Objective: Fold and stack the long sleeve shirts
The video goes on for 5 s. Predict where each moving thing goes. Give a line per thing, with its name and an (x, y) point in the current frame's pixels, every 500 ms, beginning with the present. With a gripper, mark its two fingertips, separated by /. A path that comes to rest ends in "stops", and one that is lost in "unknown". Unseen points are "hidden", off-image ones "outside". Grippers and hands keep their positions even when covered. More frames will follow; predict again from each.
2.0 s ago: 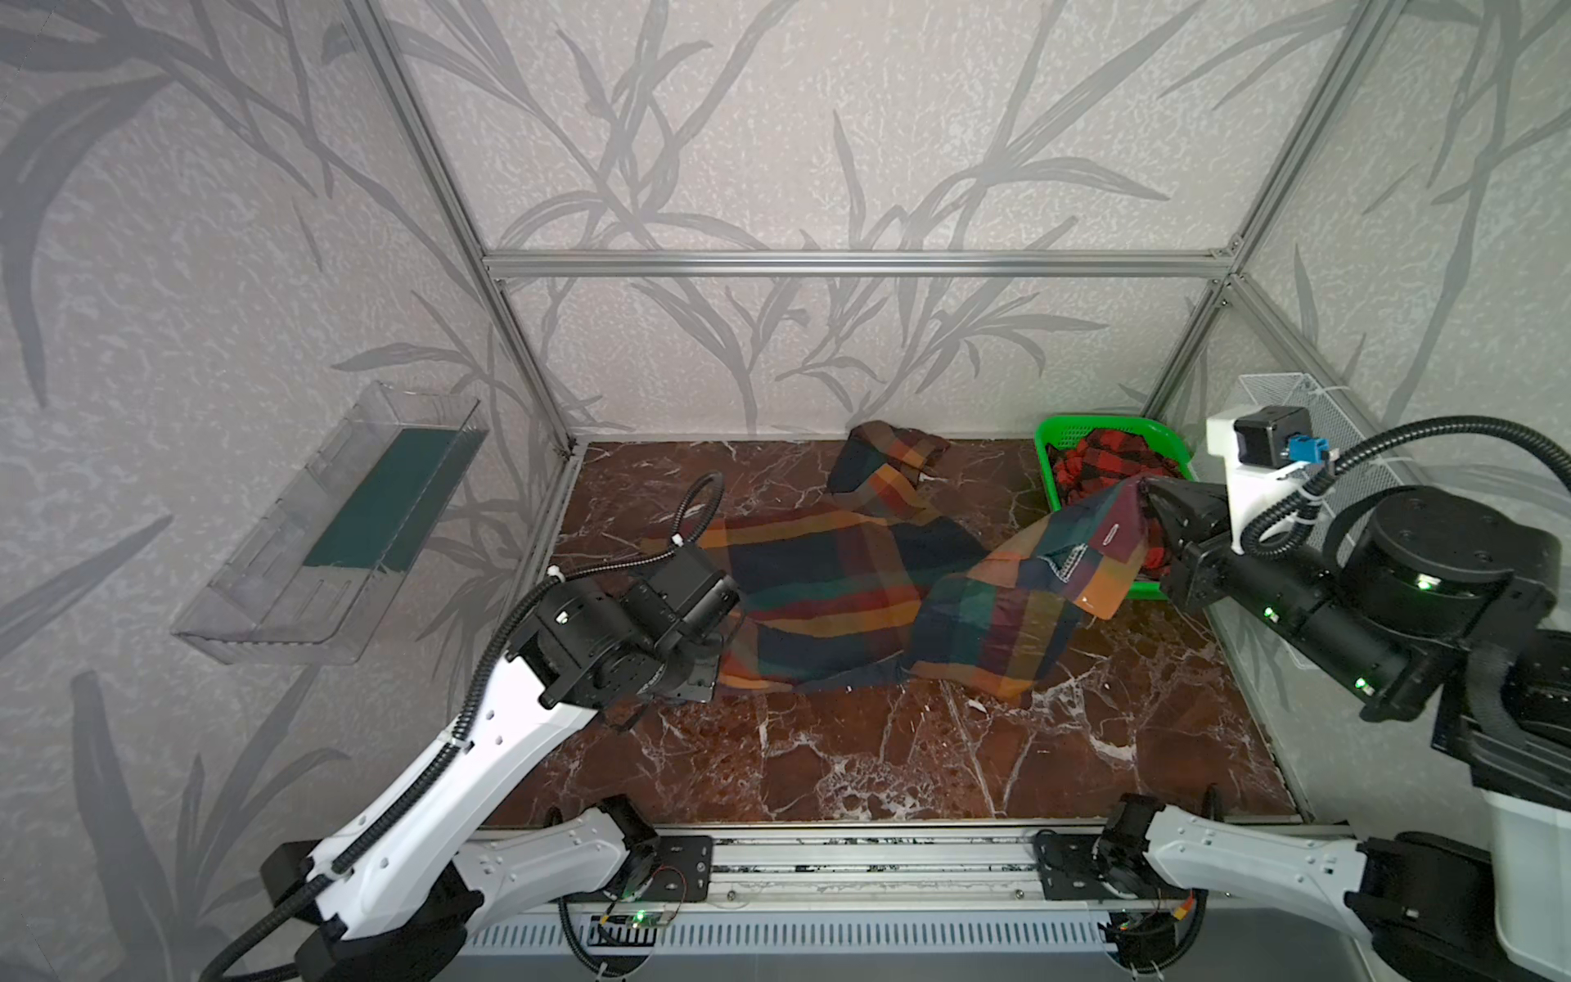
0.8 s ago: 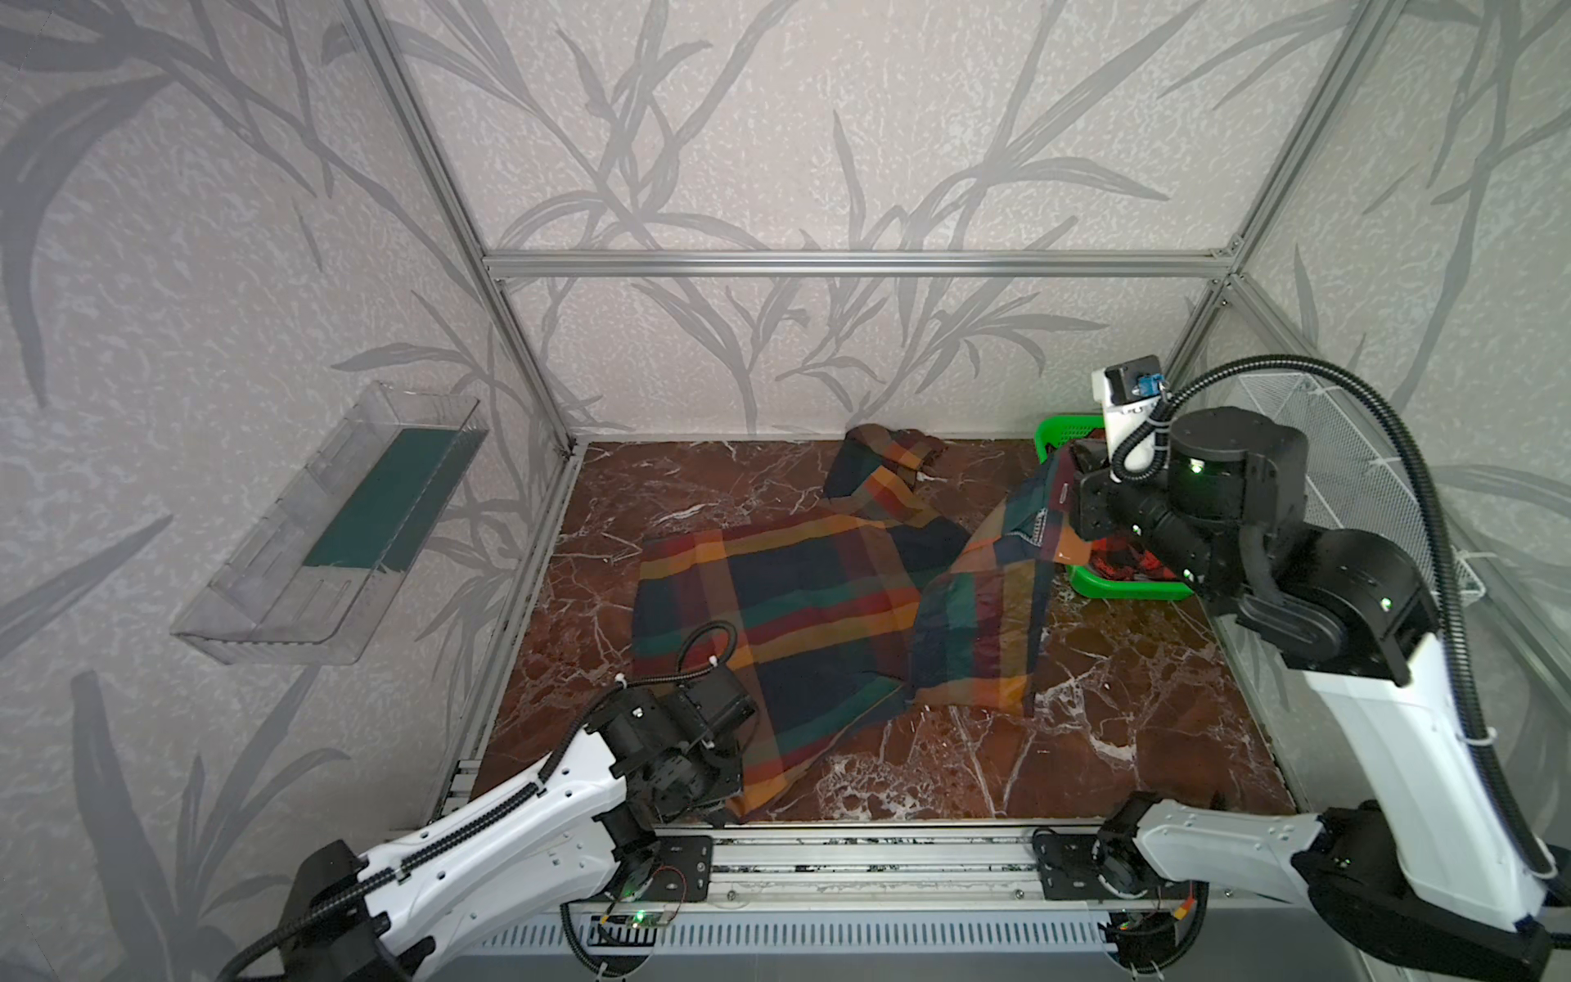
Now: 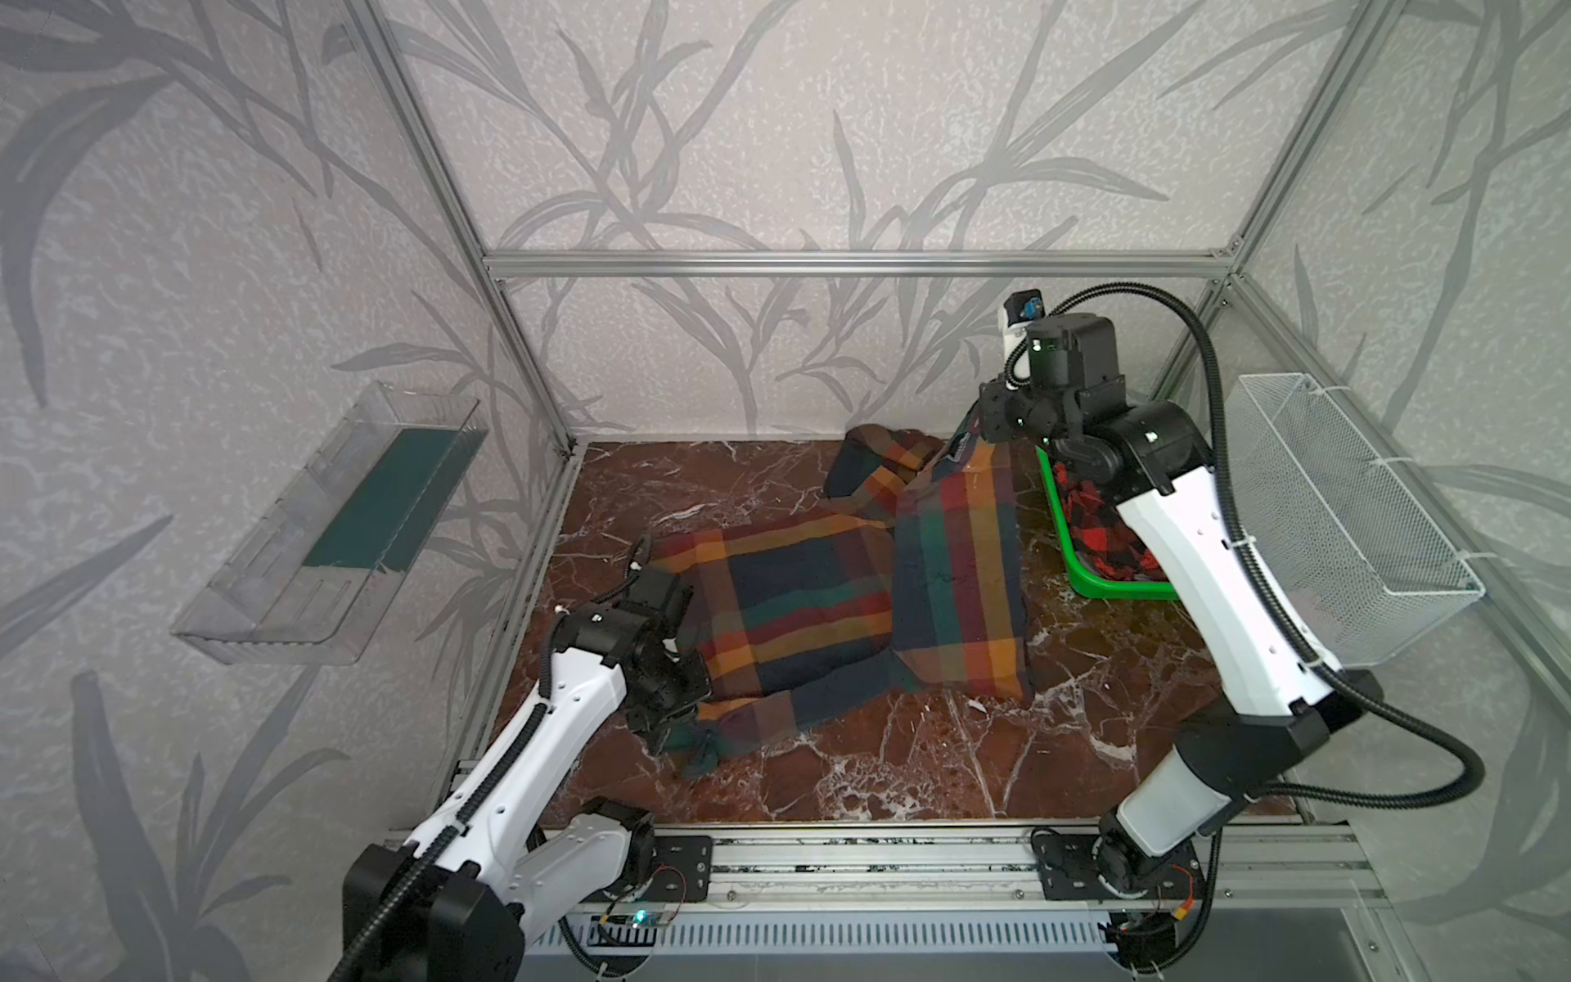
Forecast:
left gripper: (658, 741)/(670, 734) (652, 739)/(664, 734) (645, 719)/(667, 709) (650, 701)/(692, 673) (678, 747)/(732, 727) (677, 759)/(727, 747) (661, 745)/(697, 738) (653, 715)/(683, 708) (648, 686)/(676, 678) (650, 722)/(680, 712) (657, 730)/(691, 722)
right gripper: (979, 403)/(982, 415) (936, 409)/(941, 419) (907, 416)/(915, 426) (885, 433)/(898, 441) (903, 464)/(926, 477) (955, 584)/(972, 602) (978, 643)/(993, 661) (993, 642)/(1003, 655) (1003, 648)/(1010, 660) (1001, 667)/(1008, 677) (1016, 665)/(1021, 675)

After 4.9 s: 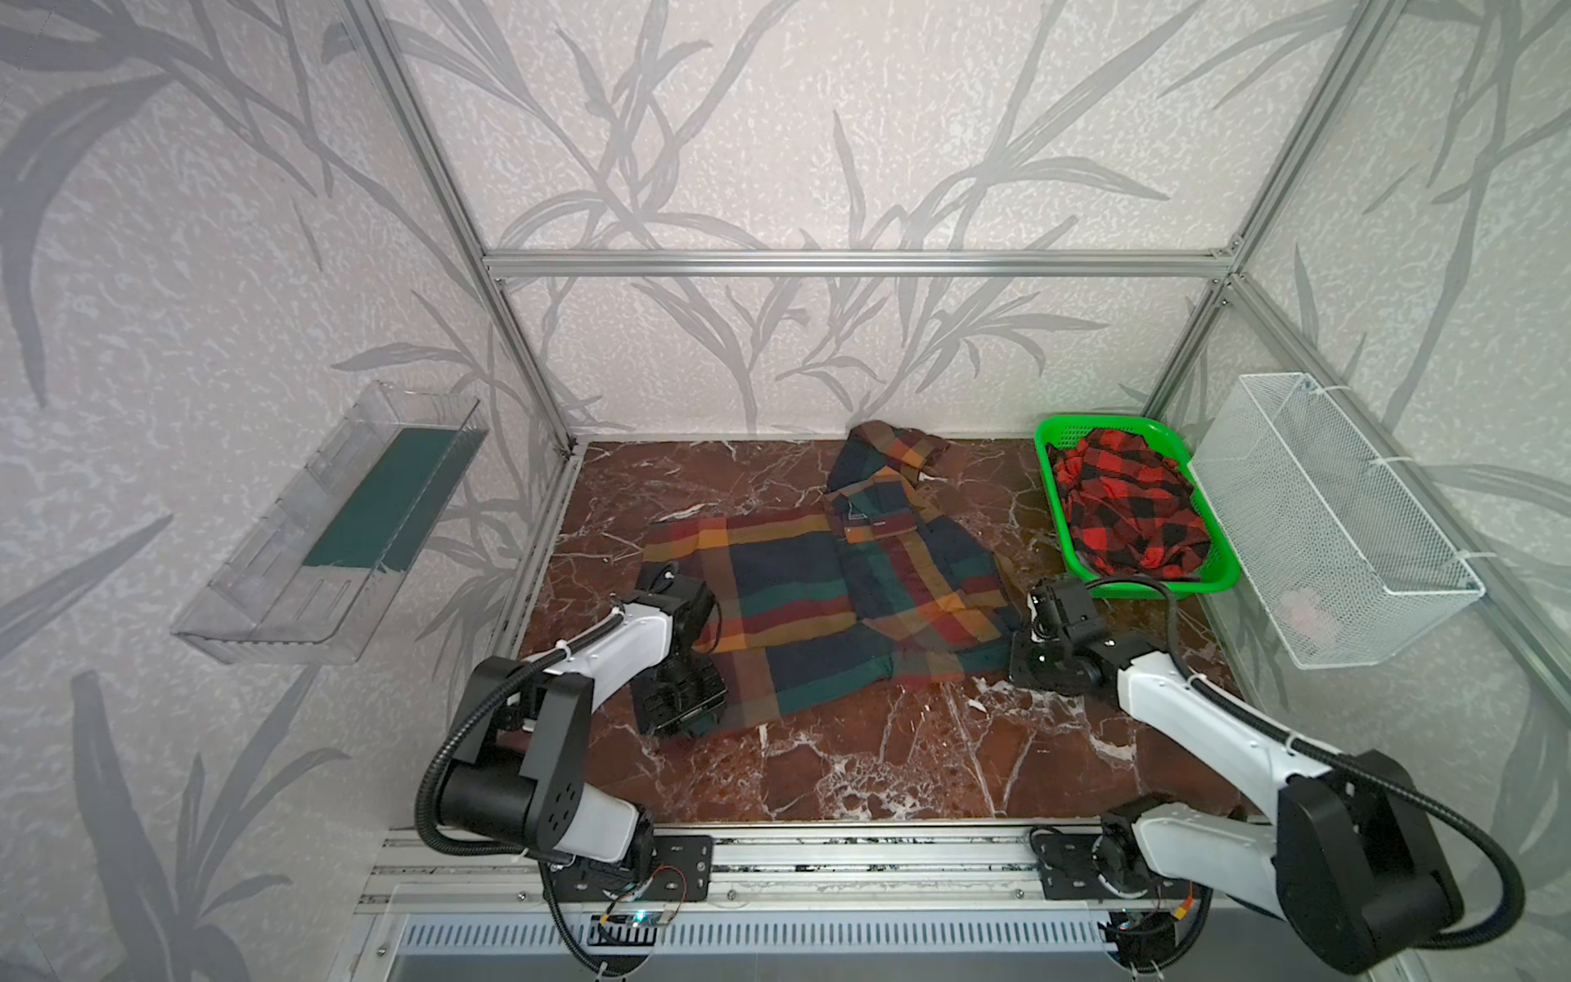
left gripper: (655, 732)/(690, 724) (658, 717)/(691, 709) (650, 684)/(676, 674) (662, 670)/(682, 657) (673, 655)/(688, 640) (682, 643)/(692, 626) (682, 643)/(692, 626) (687, 643)/(695, 626) (684, 649)/(690, 632) stops
right gripper: (1011, 663)/(1016, 673) (1029, 676)/(1033, 686) (1021, 688)/(1027, 698) (986, 627)/(993, 640) (951, 566)/(960, 582) (923, 520)/(933, 535) (923, 523)/(928, 533) (935, 511)/(940, 521) (854, 589)/(857, 599) (786, 636)/(789, 646) (752, 640)/(754, 649)

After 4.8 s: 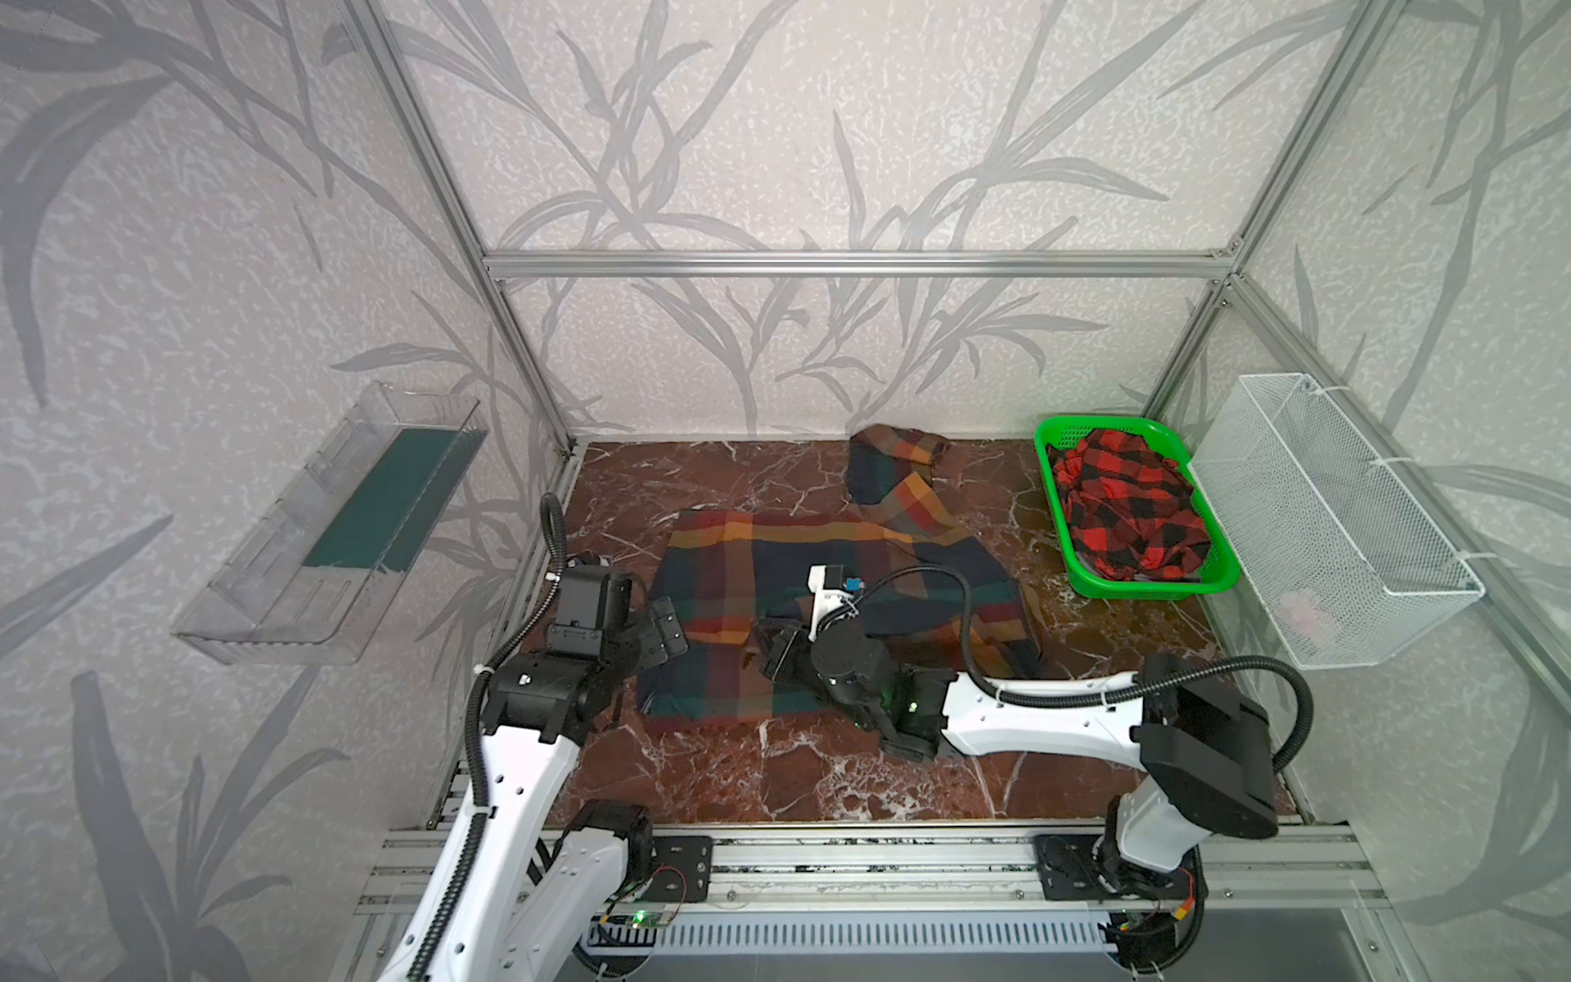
left gripper: (678, 655)/(682, 638) (678, 655)/(682, 638) (676, 655)/(681, 638) (675, 655)/(680, 638) (696, 679)/(706, 658) (723, 706)/(738, 682) (751, 732)/(766, 709) (753, 744)/(776, 728) (750, 727)/(776, 715) (745, 694)/(771, 684) (731, 650)/(755, 644)
right gripper: (758, 636)/(761, 646) (742, 645)/(744, 655) (717, 639)/(719, 649) (702, 663)/(706, 681) (744, 659)/(739, 694) (801, 643)/(782, 684) (867, 624)/(838, 641) (942, 628)/(914, 642) (992, 639)/(964, 648) (1006, 641)/(976, 648) (1006, 639)/(977, 650)

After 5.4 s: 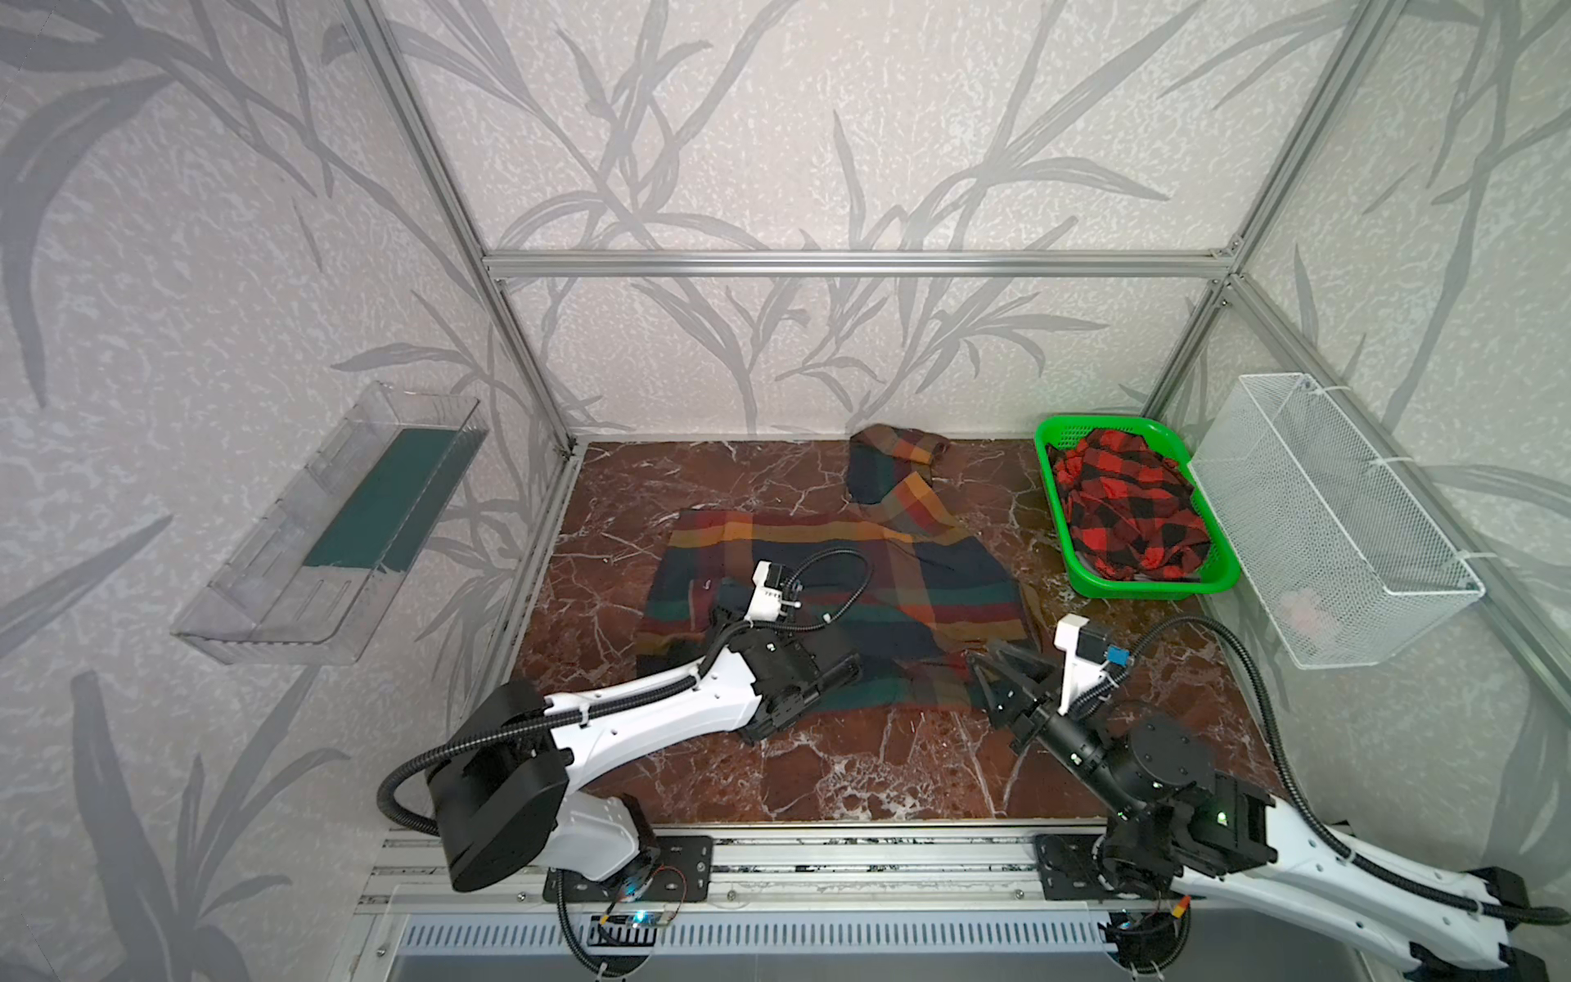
left gripper: (707, 599)/(729, 589) (716, 618)/(734, 608) (698, 632)/(716, 623) (662, 649)/(682, 639) (651, 661)/(675, 651) (667, 679)/(692, 668) (684, 694)/(708, 682) (709, 697)/(734, 685) (731, 702)/(756, 690) (736, 702)/(761, 690) (722, 691)/(747, 680)
right gripper: (997, 643)/(967, 655) (991, 641)/(964, 655) (979, 647)/(954, 662) (949, 656)/(927, 669) (862, 641)/(844, 653) (770, 624)/(762, 640) (769, 654)/(769, 675) (778, 665)/(781, 685) stops

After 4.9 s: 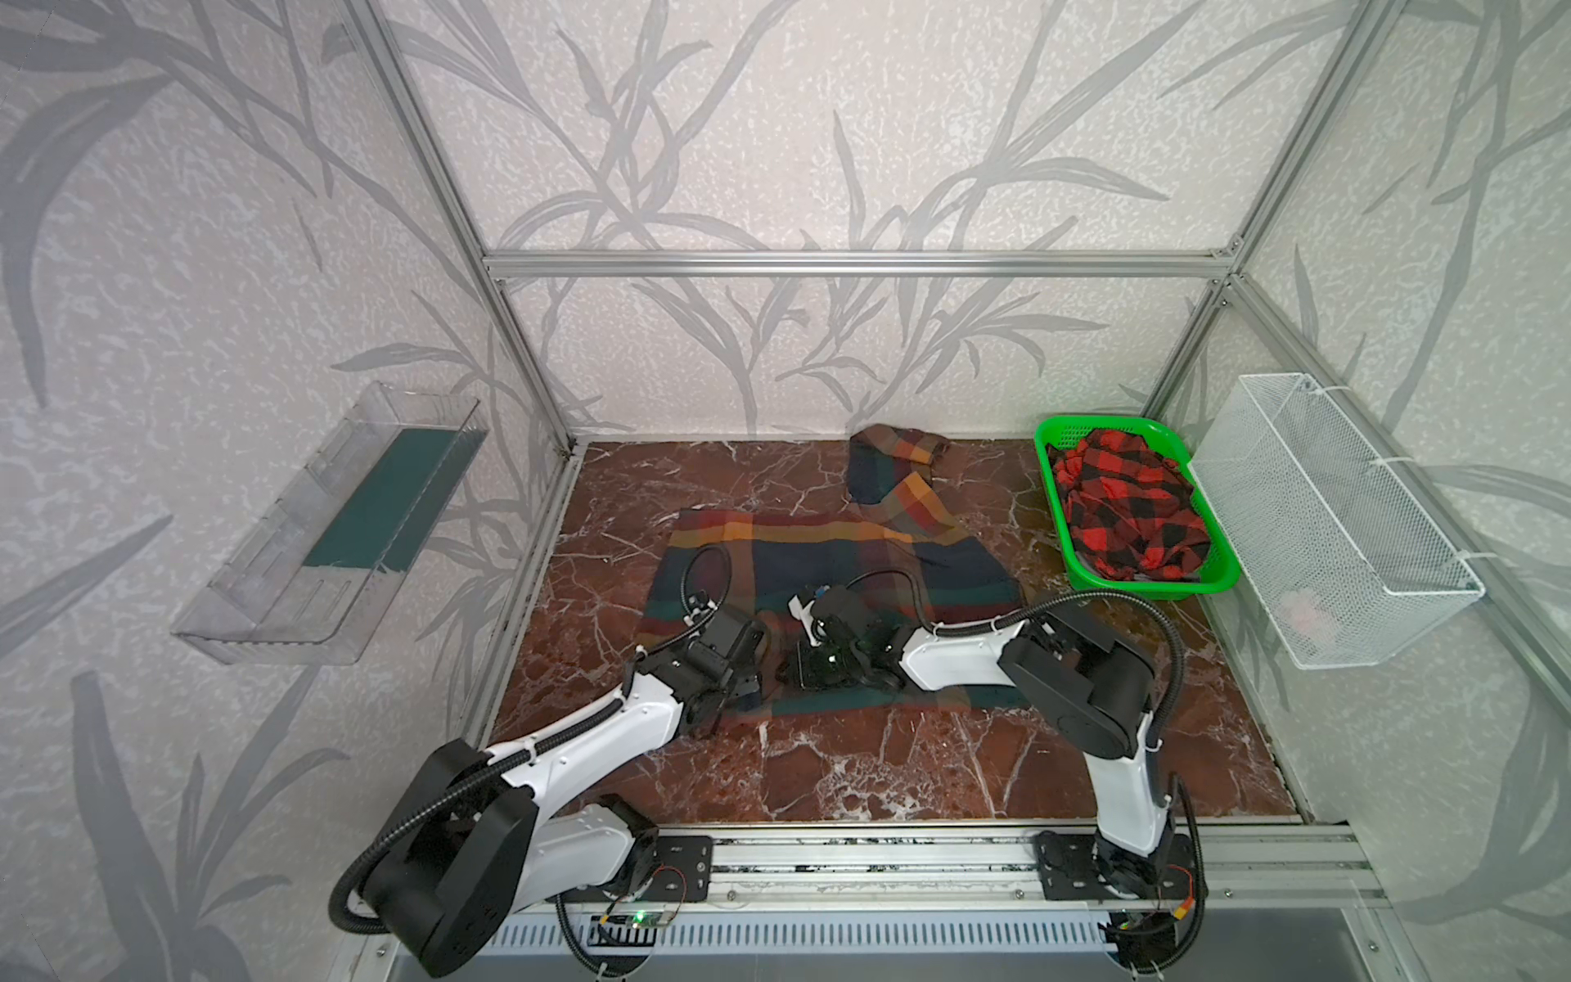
multicolor plaid long sleeve shirt: (842, 601) (840, 601) (837, 601) (837, 601) (837, 601) (839, 609) (842, 628) (846, 647) stops
left gripper: (727, 695)/(751, 682) (704, 678)/(729, 668) (690, 646)/(714, 636) (695, 640)/(719, 627) (699, 634)/(724, 619) (704, 646)/(730, 629) (709, 685)/(739, 667) (713, 724)/(747, 704) (700, 630)/(737, 612) (694, 568)/(731, 553) (682, 570)/(718, 556)
right gripper: (781, 665)/(783, 685) (783, 668)/(785, 685) (867, 597)/(871, 611) (891, 615)/(896, 630) (916, 634)/(920, 649) (942, 655)/(947, 670) (970, 677)/(975, 693) (998, 700)/(1003, 717) (960, 564)/(965, 584) (932, 460)/(935, 482) (924, 448)/(928, 465)

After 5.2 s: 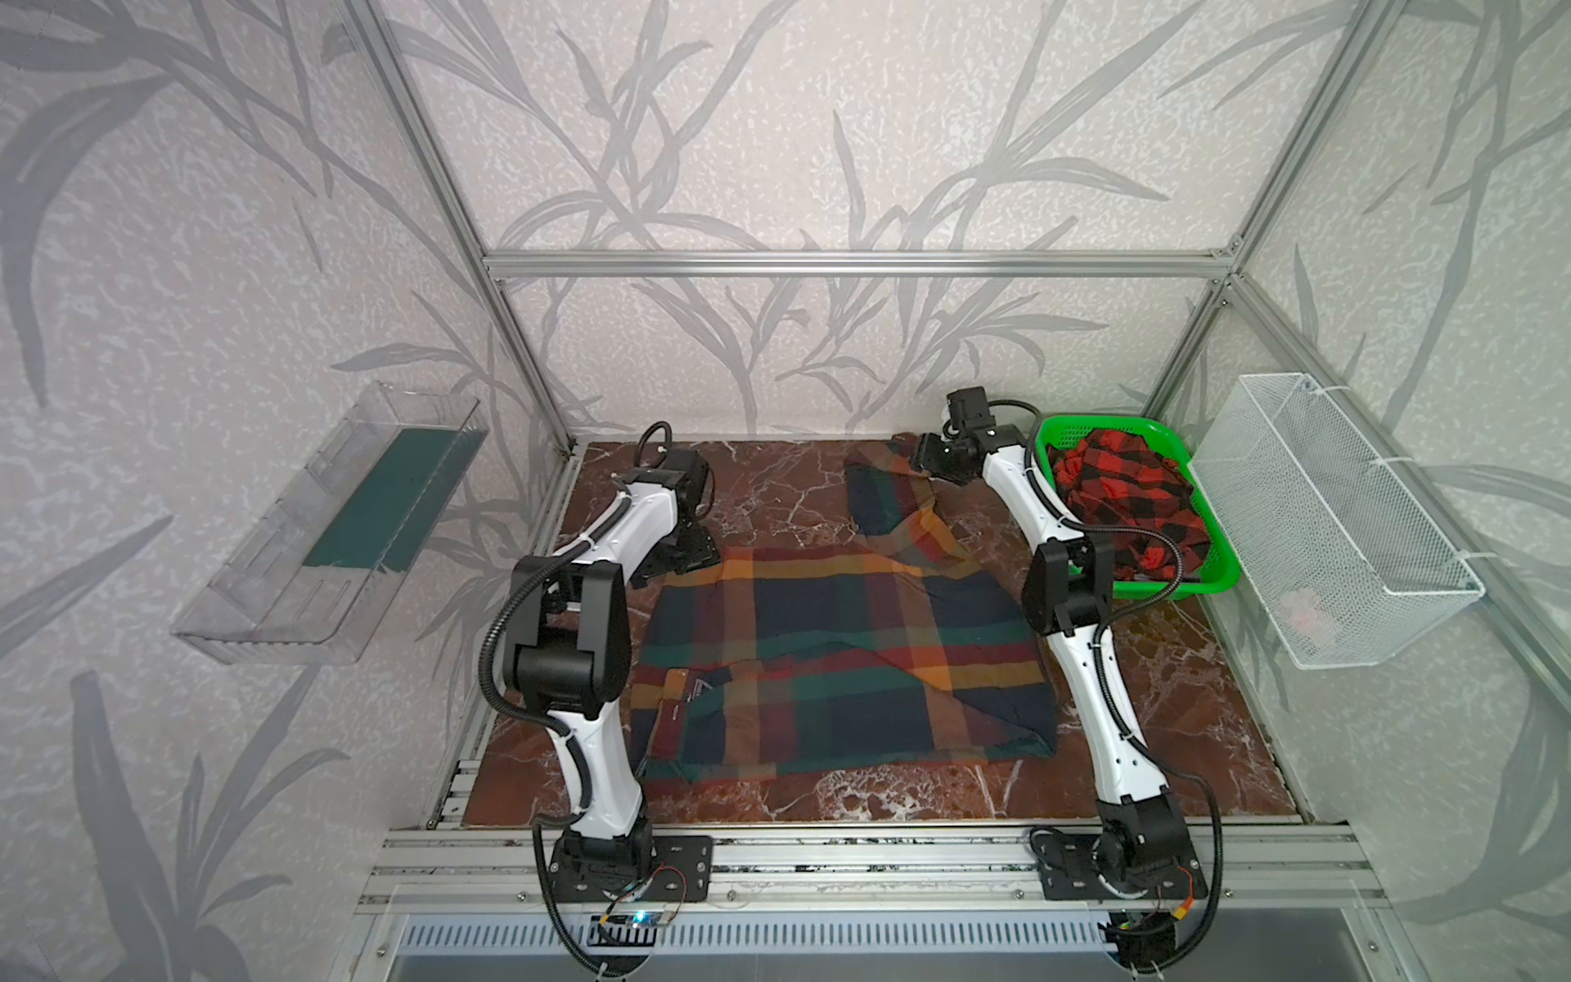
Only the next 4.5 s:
left gripper: (675, 572)/(712, 560) (671, 571)/(705, 559) (667, 570)/(698, 558) (670, 561)/(698, 547) (675, 559)/(699, 548) (676, 559)/(695, 550) (677, 558)/(691, 550) (701, 570)/(711, 564) (693, 627)/(703, 621) (680, 687)/(690, 679)
right gripper: (920, 447)/(925, 462) (916, 436)/(921, 448) (912, 424)/(917, 435) (917, 385)/(919, 395) (924, 387)/(927, 397) (933, 394)/(936, 404) (946, 397)/(949, 407) (981, 423)/(983, 433) (1017, 486)/(1018, 496) (1039, 556)/(1039, 566)

